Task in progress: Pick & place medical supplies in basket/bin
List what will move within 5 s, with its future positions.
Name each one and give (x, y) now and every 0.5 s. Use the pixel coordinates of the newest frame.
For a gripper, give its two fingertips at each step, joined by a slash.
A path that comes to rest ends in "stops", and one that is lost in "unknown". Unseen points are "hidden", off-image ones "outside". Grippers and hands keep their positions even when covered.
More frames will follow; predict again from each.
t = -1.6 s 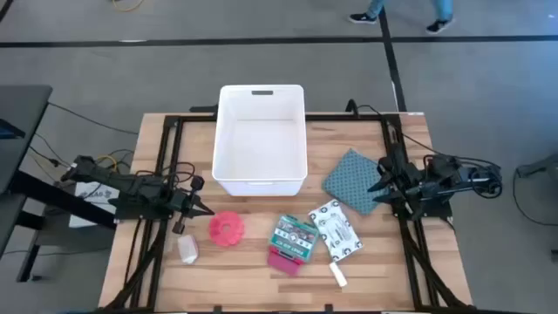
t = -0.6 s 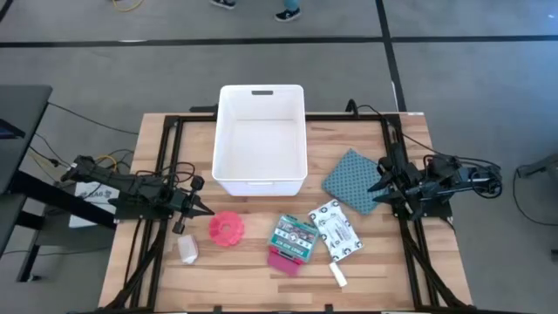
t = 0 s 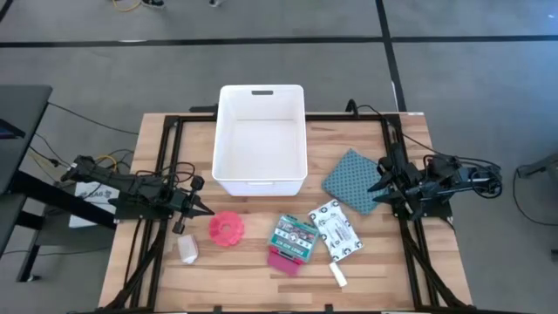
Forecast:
robot's left gripper: (215, 214)/(215, 214) (215, 214)/(215, 214) (215, 214)/(215, 214) (215, 214)/(215, 214) (214, 212)/(214, 212) (211, 195)/(211, 195) (208, 181)/(207, 190) (207, 193)/(208, 200) (194, 237)/(196, 244) (188, 242)/(194, 247) (180, 247)/(189, 251)

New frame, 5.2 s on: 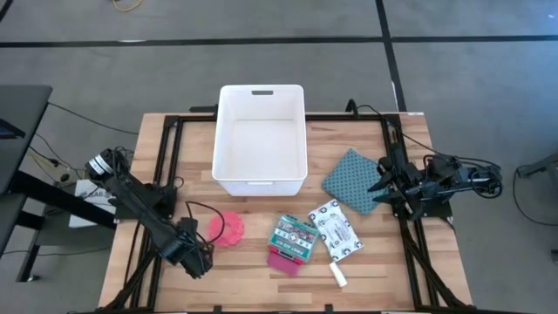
beige wrapped bandage roll: hidden hidden hidden hidden (225, 223) hidden hidden (263, 133) (254, 152) (252, 156) (252, 156)
robot's left gripper: (179, 249)/(191, 251) (186, 250)/(198, 252) (181, 251)/(194, 252) (179, 258)/(189, 259) (198, 241)/(201, 242) (243, 186)/(245, 188) (258, 134)/(261, 136) (257, 138)/(260, 140) (258, 136)/(265, 142) (273, 111)/(280, 118) (278, 110)/(284, 119)
robot's right gripper: (373, 199)/(368, 191) (373, 199)/(368, 191) (373, 199)/(368, 191) (373, 199)/(368, 191) (373, 199)/(368, 192) (372, 200)/(367, 192) (372, 200)/(367, 192) (372, 200)/(367, 192) (372, 200)/(368, 191) (382, 187)/(378, 177) (327, 196)/(325, 186)

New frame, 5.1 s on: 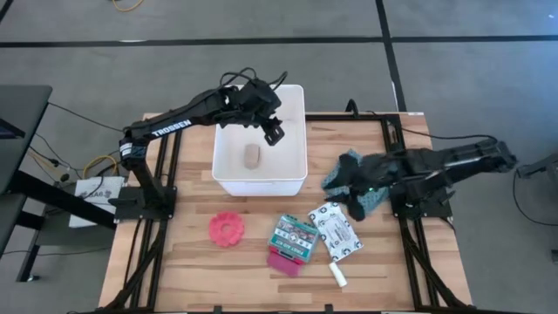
small white gauze roll: (338, 274) (338, 274) (338, 274) (340, 273) (341, 273) hidden (288, 174) hidden hidden hidden (275, 152)
robot's left gripper: (276, 114)/(282, 122) (275, 119)/(282, 129) (282, 139)/(287, 149) (283, 146)/(288, 157) (283, 146)/(288, 157) (258, 125)/(264, 137) (231, 105)/(240, 116) (218, 103)/(227, 114) (219, 104)/(228, 114) (220, 105)/(229, 116) (223, 113)/(231, 124)
robot's right gripper: (325, 202)/(324, 192) (335, 276)/(337, 267) (337, 282)/(343, 274) (337, 280)/(344, 273) (336, 278)/(341, 271) (318, 262)/(319, 260) (278, 152)/(280, 150) (271, 141)/(272, 139) (269, 141)/(272, 136) (270, 144)/(274, 134) (270, 157)/(273, 145)

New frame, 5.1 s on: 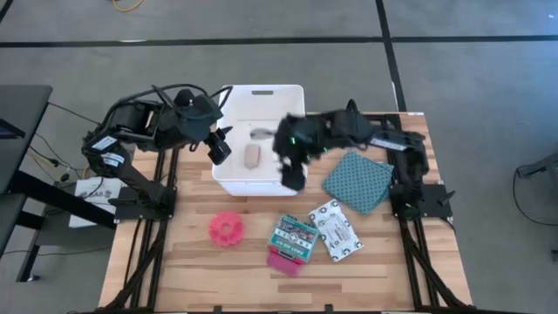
pink bandage roll: (283, 263) (283, 263) hidden hidden hidden hidden hidden (285, 272) (284, 275) (281, 272) (280, 272)
robot's left gripper: (224, 116)/(232, 127) (227, 131)/(234, 142) (238, 149)/(245, 160) (246, 154)/(252, 166) (246, 157)/(252, 169) (246, 158)/(252, 170) (246, 158)/(252, 171) (246, 158)/(252, 171) (246, 158)/(252, 171) (241, 156)/(247, 169) (243, 166)/(248, 179)
robot's right gripper: (278, 173)/(281, 161) (285, 268)/(283, 253) (284, 278)/(286, 265) (287, 259)/(289, 247) (280, 272)/(282, 259) (279, 266)/(280, 253) (278, 268)/(280, 257) (279, 268)/(279, 263) (278, 275)/(278, 274) (269, 258)/(269, 257) (260, 269)/(260, 269)

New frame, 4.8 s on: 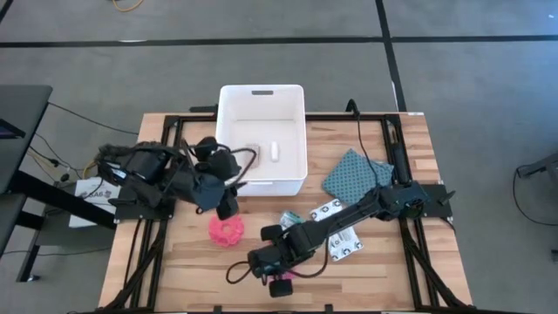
pink bandage roll: (281, 274) (280, 270) (280, 269) (279, 267) (278, 266) (277, 262) (274, 226) (269, 161) (269, 147) (274, 161) (273, 167)
robot's left gripper: (242, 169)/(247, 182) (243, 167)/(248, 180) (243, 170)/(248, 183) (243, 171)/(247, 184) (241, 177)/(246, 191) (240, 181)/(244, 195) (240, 180)/(244, 194) (239, 182)/(243, 197) stops
robot's right gripper: (267, 269)/(267, 268) (272, 265)/(272, 262) (282, 285)/(282, 275) (278, 277)/(278, 263) (275, 281)/(274, 268) (270, 274)/(270, 270) (264, 240)/(264, 235) (276, 153)/(277, 148) (260, 146)/(261, 143) (270, 163)/(272, 158) (270, 166)/(274, 156)

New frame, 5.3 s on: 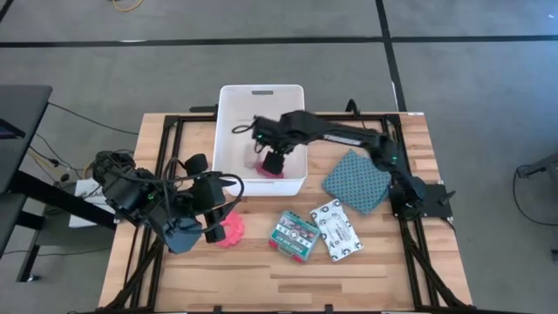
white patterned packet: (336, 230) (336, 230) (336, 230) (336, 230) (336, 230) (335, 229) (333, 223) (322, 209) (316, 205) (312, 204) (309, 203)
white plastic bin: (260, 140) (260, 140) (260, 140) (260, 140) (260, 140) (260, 140) (260, 140) (260, 140) (256, 140) (252, 140) (248, 140)
robot's left gripper: (237, 184)/(241, 199) (237, 184)/(241, 199) (237, 185)/(241, 200) (236, 184)/(240, 199) (235, 177)/(241, 191) stops
robot's right gripper: (273, 158)/(278, 146) (292, 169)/(297, 155) (316, 212)/(316, 196) (354, 237)/(355, 224) (349, 259)/(351, 246) (349, 253)/(349, 243) (343, 242)/(344, 234) (336, 223)/(336, 216) (320, 214)/(319, 209) (316, 215)/(314, 210) (319, 216)/(318, 216)

